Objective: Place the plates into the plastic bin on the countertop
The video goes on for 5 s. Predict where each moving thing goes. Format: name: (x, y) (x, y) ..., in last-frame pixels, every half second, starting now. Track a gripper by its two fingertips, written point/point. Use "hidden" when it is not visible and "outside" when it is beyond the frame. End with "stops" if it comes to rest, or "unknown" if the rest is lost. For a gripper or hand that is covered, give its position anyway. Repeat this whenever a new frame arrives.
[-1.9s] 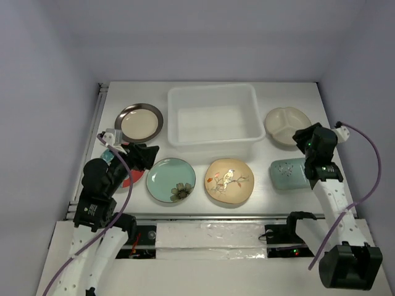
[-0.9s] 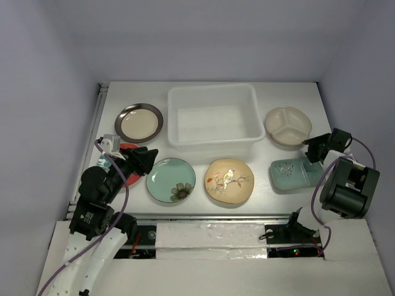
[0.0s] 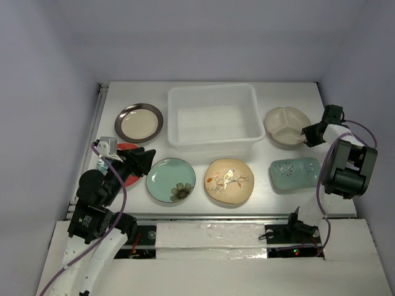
robot's right gripper: (302, 134)/(305, 142) (290, 141)/(293, 147) (289, 142)/(290, 148) (290, 143)/(291, 145) (297, 146)/(297, 148) (303, 145)/(303, 147) (307, 143)/(307, 144) (309, 135)/(309, 137) (308, 141)/(308, 141) (313, 141)/(317, 149) (301, 148)/(304, 155)

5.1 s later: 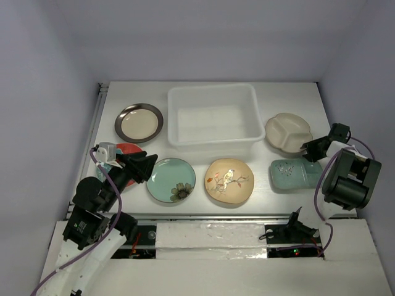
cream divided plate: (289, 133) (288, 132) (289, 132) (303, 106) (265, 90) (220, 105) (212, 117) (212, 119) stops
robot's right gripper: (301, 147)/(303, 154) (295, 147)/(296, 152) (294, 148)/(294, 149) (310, 128)/(311, 130) (273, 98)/(274, 100) (237, 111)/(239, 112) (229, 119)/(230, 120) (226, 109)/(236, 115) (259, 120)/(259, 120) (250, 177)/(257, 183) (245, 183)/(248, 186)

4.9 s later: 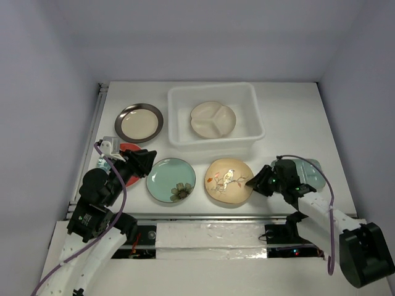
tan bird plate: (229, 181) (229, 179) (235, 171) (212, 110) (209, 112) (211, 113) stops
round green flower plate: (171, 180) (171, 180) (171, 180) (171, 180) (171, 180) (171, 180) (171, 180) (171, 180) (171, 180) (173, 179) (187, 173)
robot's right gripper: (246, 183)/(250, 187) (246, 183)/(247, 183) (256, 173)/(257, 173) (233, 111)/(234, 112) (225, 111)/(226, 111) (228, 115)/(229, 115) (228, 109)/(238, 115) (221, 127)/(221, 127) (192, 182)/(201, 183) (186, 180)/(187, 181) (208, 182)/(208, 182)

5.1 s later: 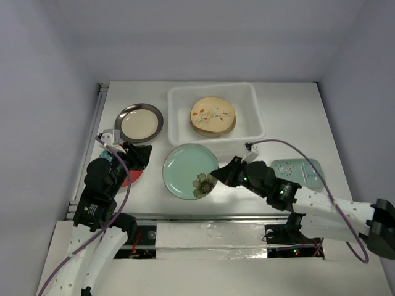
round green flower plate: (191, 171) (213, 107) (210, 117) stops
red plate with teal flower: (121, 165) (121, 165) (121, 165) (121, 165) (121, 165) (121, 165) (120, 165) (131, 169) (155, 176) (180, 147) (208, 114)
robot's left gripper: (147, 144)/(150, 144) (146, 144)/(150, 145) (146, 145)/(151, 145) (146, 145)/(151, 145) (144, 144)/(144, 144) (131, 143)/(132, 143) (130, 144)/(132, 143) (132, 144)/(133, 143) stops
robot's right gripper: (213, 170)/(214, 170) (232, 104)/(233, 104) (225, 115)/(225, 115) (227, 113)/(236, 119) (200, 125)/(200, 125) (145, 174)/(151, 174) (136, 173)/(143, 174) (140, 170)/(141, 170) (175, 181)/(175, 181) (199, 165)/(199, 165) (228, 119)/(228, 119)

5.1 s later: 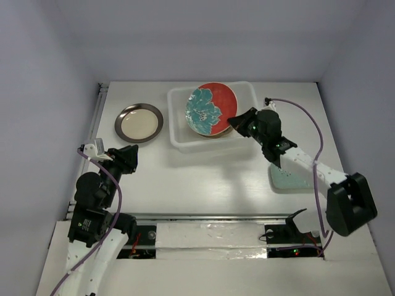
red plate with teal flower: (212, 109) (211, 117) stops
rectangular green plate: (298, 174) (298, 174) (298, 174) (298, 174) (298, 174) (298, 174) (298, 174) (284, 179) (251, 186) (240, 183) (234, 161)
robot's left gripper: (132, 144)/(136, 143) (134, 143)/(139, 143) (150, 142)/(154, 142) (209, 162)/(209, 162) (262, 168)/(266, 170) (263, 176)/(272, 178) (273, 173)/(278, 175) (258, 175)/(258, 176) (225, 180)/(225, 180) (215, 175)/(215, 175) (209, 161)/(209, 161)
robot's right gripper: (228, 119)/(229, 119) (224, 119)/(227, 122) (229, 112)/(238, 119) (275, 112)/(275, 112) (302, 133)/(305, 134) (298, 142)/(302, 142) (299, 145)/(303, 145) (300, 146)/(303, 146) (287, 149)/(292, 149) (282, 150)/(282, 150) (276, 153)/(276, 153)

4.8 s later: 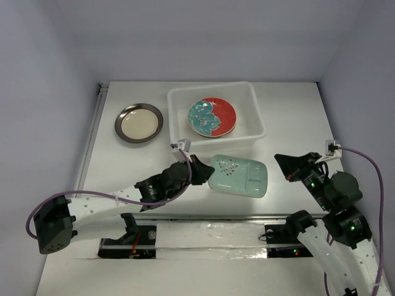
rectangular green plate: (238, 176) (227, 140) (215, 119) (215, 113) (213, 114) stops
cream plate with metallic rim: (139, 123) (139, 123) (139, 123) (139, 123) (139, 123) (139, 123) (139, 123) (139, 123) (139, 121) (138, 122) (144, 108)
robot's left gripper: (212, 168)/(212, 168) (200, 134)/(200, 134) (192, 114)/(192, 114) (193, 109)/(193, 109) (185, 113)/(195, 109) (165, 104)/(165, 104) (125, 153)/(129, 143) (129, 146)/(132, 138) (131, 138)/(132, 137) (125, 132)/(125, 132) (128, 121)/(129, 121)
robot's right gripper: (275, 153)/(275, 153) (277, 152)/(277, 152) (276, 154)/(277, 154) (274, 155)/(274, 155) (273, 155)/(273, 155) (271, 155)/(271, 155) (265, 158)/(267, 158) stops

